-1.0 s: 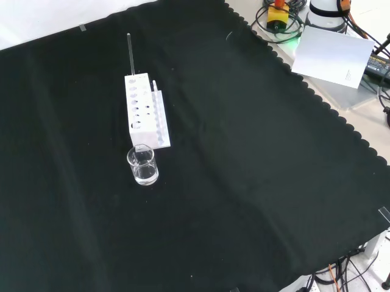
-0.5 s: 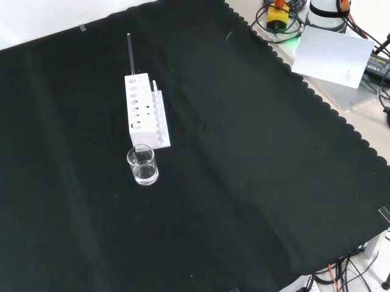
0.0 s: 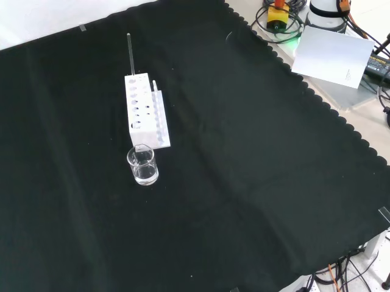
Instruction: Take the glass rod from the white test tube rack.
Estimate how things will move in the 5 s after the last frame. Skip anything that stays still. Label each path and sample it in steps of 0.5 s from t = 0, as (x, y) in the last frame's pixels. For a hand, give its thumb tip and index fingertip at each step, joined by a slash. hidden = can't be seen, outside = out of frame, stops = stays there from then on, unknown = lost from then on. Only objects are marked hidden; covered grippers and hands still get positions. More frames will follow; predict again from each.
white robot hand: outside outside outside outside (138, 8)/(103, 1) (137, 19)/(103, 12) (139, 37)/(108, 33) (140, 48)/(112, 46) (141, 47)/(116, 45) (141, 44)/(120, 43) (138, 42)/(122, 42)

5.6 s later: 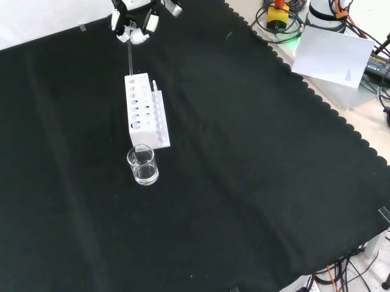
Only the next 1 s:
glass rod: (130, 66) (130, 63) (132, 44)
white robot hand: (134, 40)/(125, 40) (133, 37)/(124, 36) (138, 16)/(129, 15)

